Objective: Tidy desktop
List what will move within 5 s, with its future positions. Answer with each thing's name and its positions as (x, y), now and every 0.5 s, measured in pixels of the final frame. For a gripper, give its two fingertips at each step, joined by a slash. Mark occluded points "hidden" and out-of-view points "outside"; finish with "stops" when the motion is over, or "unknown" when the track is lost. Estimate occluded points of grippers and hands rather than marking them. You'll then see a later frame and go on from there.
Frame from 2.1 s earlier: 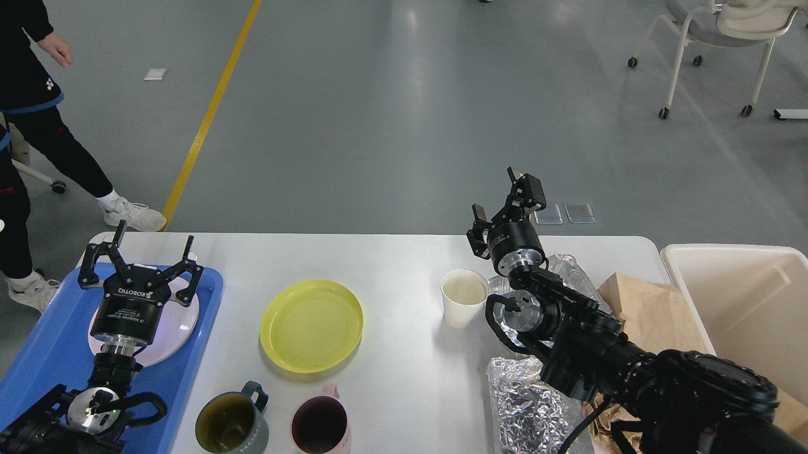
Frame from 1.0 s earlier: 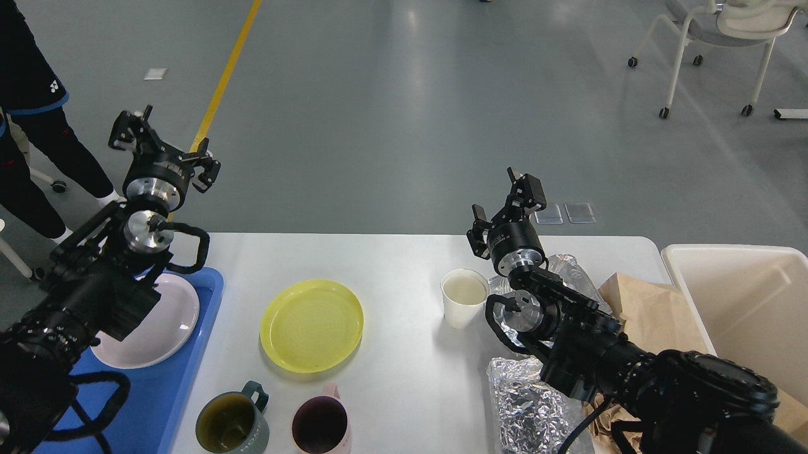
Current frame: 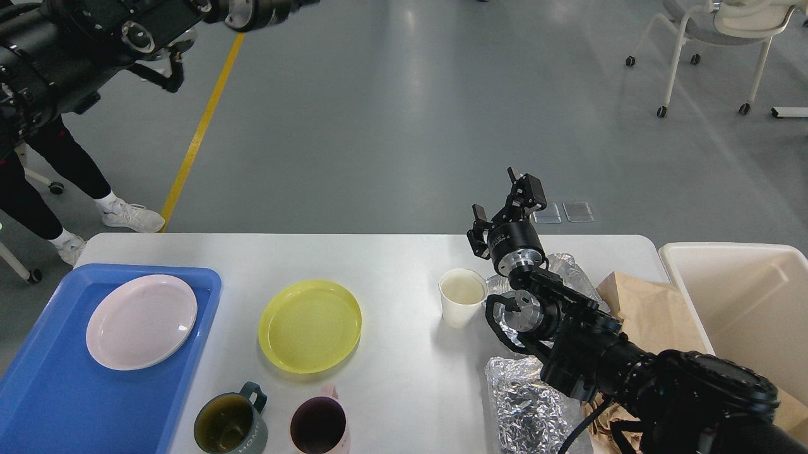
dark green mug: (232, 422) (232, 422) (232, 422) (232, 422) (232, 422) (232, 422) (232, 422) (230, 422) (215, 412) (209, 401) (211, 401)
robot's left gripper: outside (339, 130)/(292, 151) (296, 237)/(241, 250) (232, 295)/(167, 300) (236, 383)/(170, 378) (203, 412)/(144, 401) (219, 422)/(181, 416) (210, 426)/(210, 426) (180, 396)/(180, 396) (89, 321)/(89, 321) (114, 336)/(60, 335)

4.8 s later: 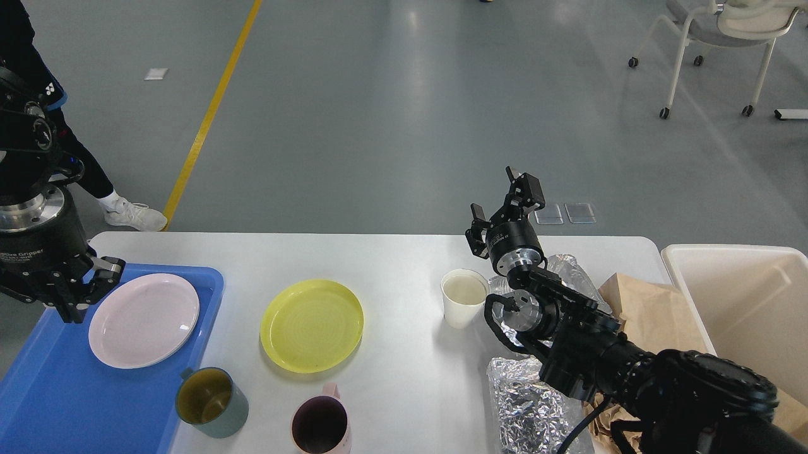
dark green mug: (211, 401) (211, 401) (211, 401) (216, 403) (211, 412) (213, 423) (209, 421) (194, 367) (133, 291) (49, 267) (21, 379)
robot's left gripper: (80, 313)/(77, 313) (145, 428)/(70, 418) (189, 398)/(123, 395) (221, 403)/(162, 402) (211, 413)/(170, 412) (202, 421)/(168, 421) (184, 426)/(184, 426) (178, 412)/(178, 412) (131, 272)/(131, 272) (22, 273)/(22, 273) outside

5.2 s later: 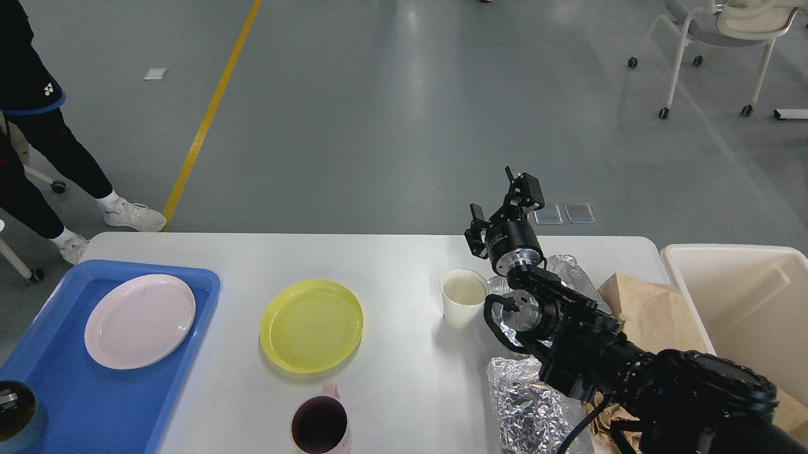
robot's left gripper: outside outside outside (7, 337)/outside (127, 177)/(45, 180) (263, 240)/(197, 227) (317, 342)/(261, 332) (319, 410)/(262, 398) (320, 433)/(264, 426) (309, 436)/(273, 434) (293, 439)/(281, 439)

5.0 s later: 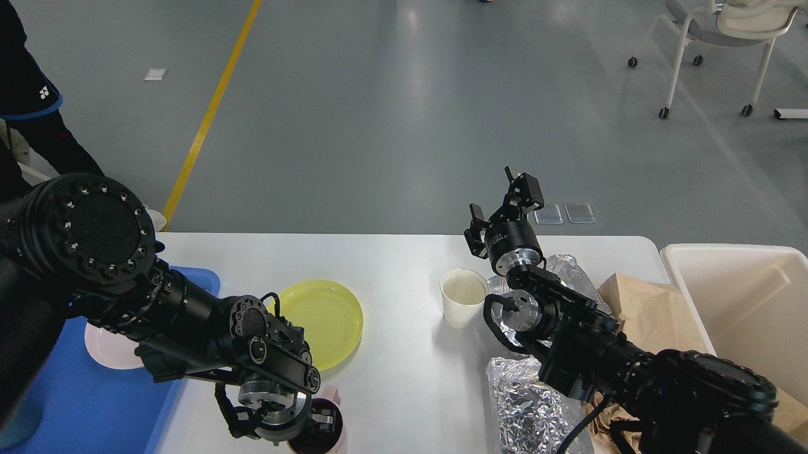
pink mug: (317, 425) (304, 423) (269, 333) (176, 285) (84, 384) (81, 406) (78, 427) stops
robot's left gripper: (292, 439)/(282, 438) (279, 432)/(279, 432) (254, 340)/(254, 340) (157, 258)/(157, 258) (50, 388)/(50, 388) (57, 409)/(33, 415) (94, 418)/(16, 435) (105, 332)/(22, 338) (217, 267)/(146, 254) (309, 297)/(252, 295) (307, 328)/(252, 331)

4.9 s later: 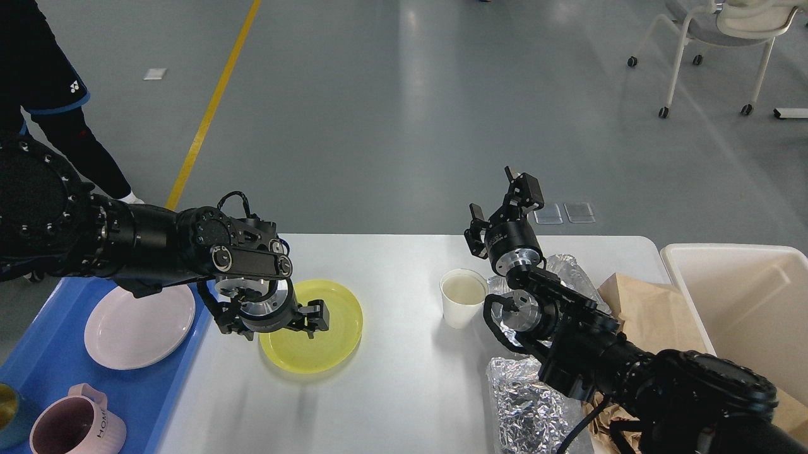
yellow plate: (312, 327) (312, 327) (312, 327) (311, 327) (308, 330) (306, 330) (306, 335) (313, 324) (324, 284) (282, 247) (164, 242)
robot's left gripper: (311, 330)/(256, 331) (287, 333)/(234, 342) (275, 329)/(233, 341) (269, 345)/(240, 353) (260, 345)/(245, 349) (263, 350)/(252, 353) (258, 355)/(258, 355) (255, 349)/(255, 349) (273, 288)/(273, 288) (258, 206)/(258, 206) (126, 212)/(126, 212)

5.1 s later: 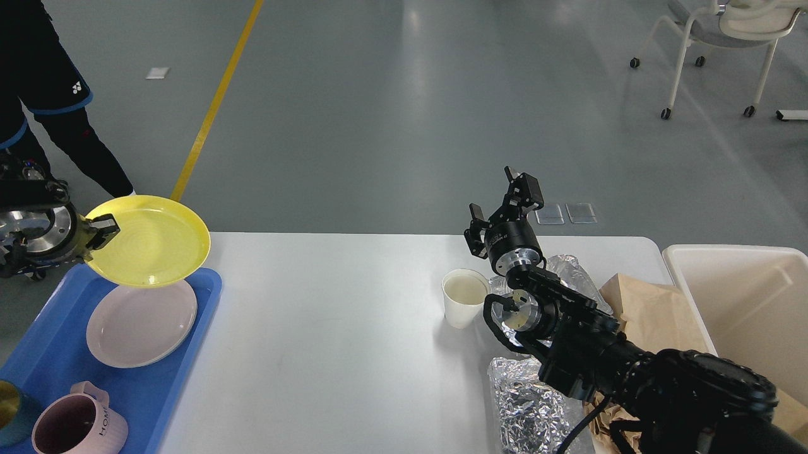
yellow plate: (146, 241) (138, 273) (133, 307) (136, 314) (139, 319) stops
robot's left gripper: (105, 227)/(105, 227) (66, 310)/(66, 310) (84, 303)/(47, 320) (100, 296)/(41, 325) (133, 241)/(90, 280) (183, 164)/(164, 213) (135, 134)/(172, 177) (77, 138)/(132, 170) (131, 173)/(180, 200) (152, 173)/(205, 194) (152, 174)/(205, 195)

